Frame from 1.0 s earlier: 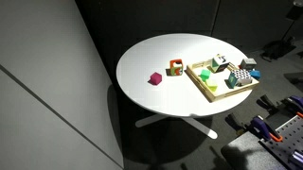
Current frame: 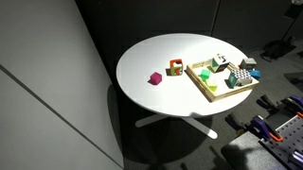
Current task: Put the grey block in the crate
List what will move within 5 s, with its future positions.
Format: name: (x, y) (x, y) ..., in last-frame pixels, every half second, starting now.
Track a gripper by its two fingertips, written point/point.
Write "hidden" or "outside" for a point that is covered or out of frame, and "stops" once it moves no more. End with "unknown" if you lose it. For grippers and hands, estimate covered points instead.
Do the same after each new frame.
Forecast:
black robot gripper: (288, 17)/(301, 19) (276, 16)/(294, 18) (266, 16)/(286, 18) (262, 26)/(283, 27) (260, 34)/(282, 34) (257, 38)/(280, 39) (256, 40)/(279, 40) (253, 45)/(275, 46) (249, 53)/(269, 54) (245, 58)/(263, 58) (242, 59)/(258, 60)

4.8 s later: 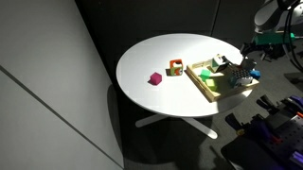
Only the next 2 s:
grey block: (248, 64) (246, 62) (243, 60) (237, 60) (228, 62)
black robot gripper: (243, 59)/(260, 60) (241, 59)/(255, 59) (238, 58)/(250, 58) (232, 57)/(243, 58) (223, 58)/(234, 59)

